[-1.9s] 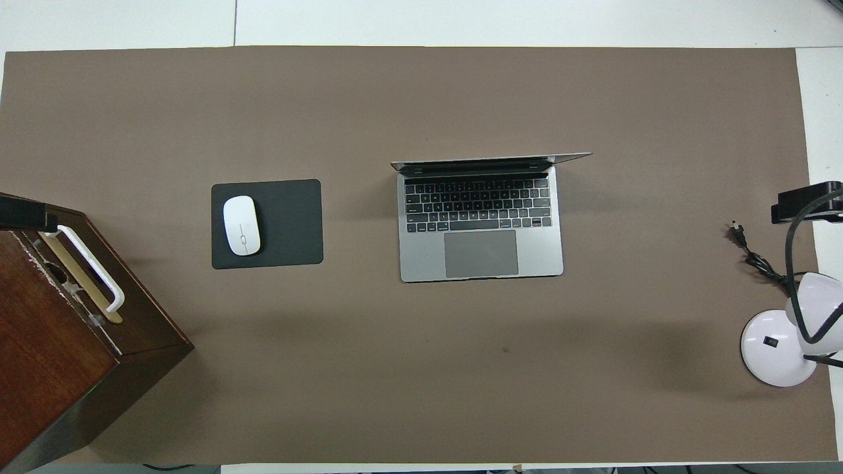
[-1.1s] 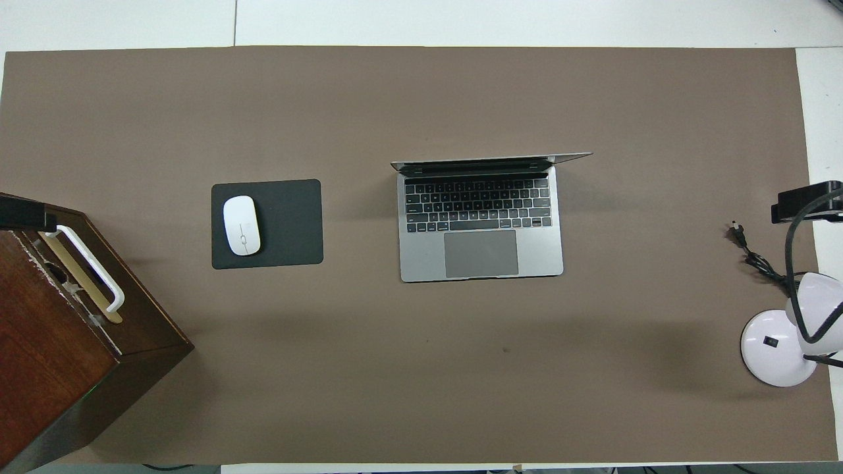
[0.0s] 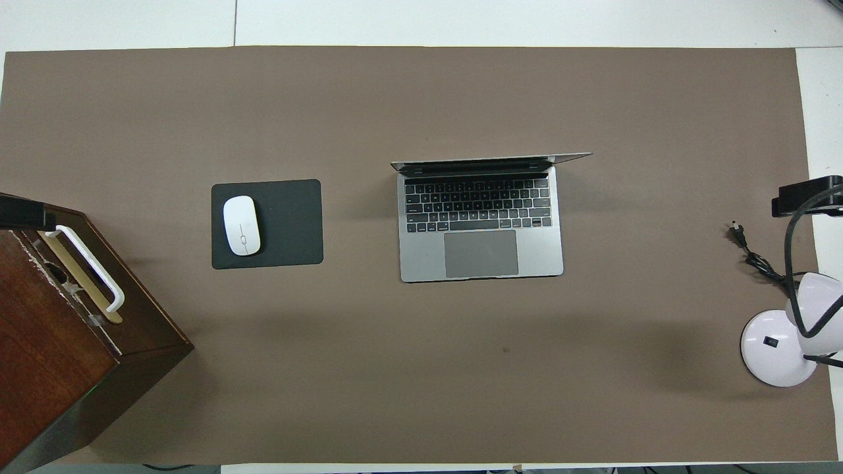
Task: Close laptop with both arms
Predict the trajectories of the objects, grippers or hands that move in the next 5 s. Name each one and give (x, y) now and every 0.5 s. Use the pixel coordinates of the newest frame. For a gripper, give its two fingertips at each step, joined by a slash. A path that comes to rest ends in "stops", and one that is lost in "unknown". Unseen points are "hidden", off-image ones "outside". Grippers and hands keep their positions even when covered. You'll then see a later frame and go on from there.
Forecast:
robot's left gripper: (45, 221)/outside (44, 221)/outside (24, 224)/(12, 225) (23, 221)/(22, 221) (76, 213)/(75, 213) (166, 220)/(165, 220) (257, 232)/(256, 232) (321, 246)/(320, 246) (384, 257)/(383, 257) (399, 256)/(398, 256) (409, 258)/(409, 258)
robot's right gripper: outside/(779, 206) outside/(781, 206) outside/(781, 206) outside/(793, 190) (828, 178)/(828, 178) (817, 136)/(816, 136) (802, 95)/(801, 95) (768, 44)/(767, 44) (706, 26)/(705, 26) (628, 36)/(627, 36) (582, 57)/(581, 57)

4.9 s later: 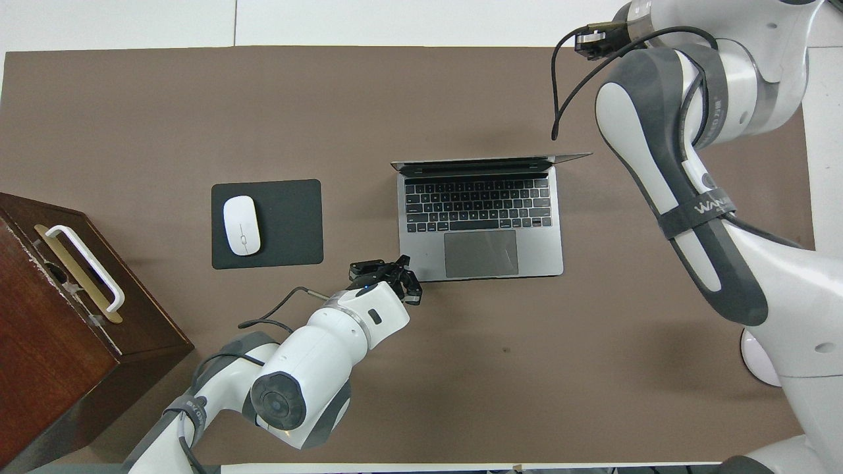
robot's right gripper: (593, 50)/(592, 50) (547, 75)/(546, 75) (524, 107)/(524, 107) (520, 138)/(519, 138) (517, 157)/(517, 157) (516, 178)/(515, 178) (511, 205)/(511, 205) (505, 225)/(504, 225) (504, 234)/(504, 234) (506, 243)/(506, 243) (508, 250)/(507, 250)

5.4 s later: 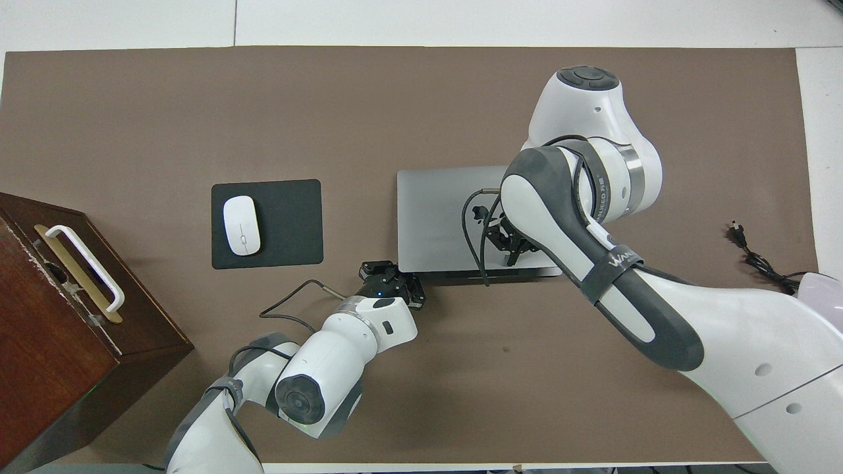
robot's left gripper: (412, 260)/(412, 260) (412, 260)/(412, 260) (412, 260)/(412, 260) (412, 260)/(412, 259) (408, 257)/(408, 257) (405, 259)/(404, 259) (393, 270)/(393, 270) (374, 282)/(373, 282) (348, 271)/(348, 271) (284, 252)/(284, 251) (217, 245)/(212, 244)
robot's right gripper: (510, 258)/(509, 258) (511, 261)/(510, 261) (519, 242)/(519, 242) (575, 190)/(574, 190) (705, 135)/(704, 135) (809, 121)/(806, 121) outside/(779, 178) outside/(771, 191) (834, 201)/(761, 193) (837, 202)/(763, 194) (842, 203)/(768, 194)

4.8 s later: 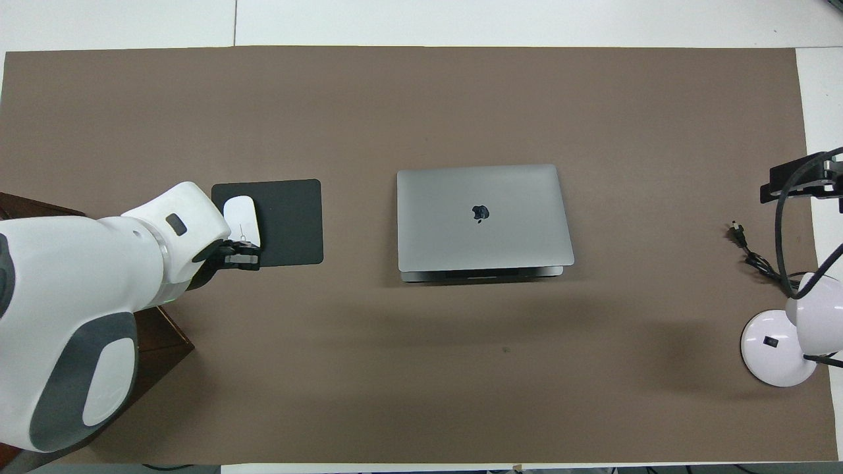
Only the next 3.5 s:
robot's left gripper: (241, 246)/(240, 246) (194, 241)/(159, 240) (126, 233)/(61, 238) (92, 229)/(23, 235) (59, 225)/outside (68, 229)/outside (67, 221)/outside (66, 215)/outside

